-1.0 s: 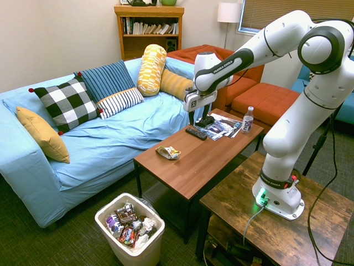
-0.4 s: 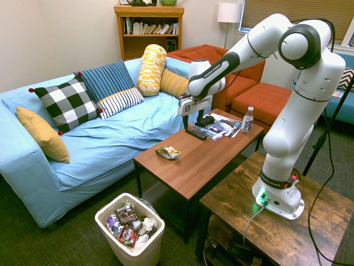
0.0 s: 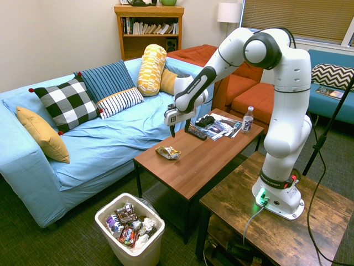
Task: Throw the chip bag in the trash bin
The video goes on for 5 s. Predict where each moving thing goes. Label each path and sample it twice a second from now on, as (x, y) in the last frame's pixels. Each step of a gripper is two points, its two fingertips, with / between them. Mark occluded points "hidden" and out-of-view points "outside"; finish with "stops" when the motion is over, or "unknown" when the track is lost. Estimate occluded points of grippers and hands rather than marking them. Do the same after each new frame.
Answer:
crumpled yellow chip bag: (168, 152) (168, 152) (168, 153) (167, 154) (168, 153) (169, 150) (162, 147) (143, 149) (123, 185) (123, 197) (124, 209)
robot gripper: (173, 137)/(186, 132) (166, 144)/(178, 140) (164, 151)/(176, 147) (163, 152)/(176, 150) (165, 151)/(175, 149) (168, 148)/(172, 147) (163, 145)/(165, 145) (144, 148)/(146, 146) (124, 184)/(126, 182) (124, 194)/(127, 192) (123, 204)/(127, 201)

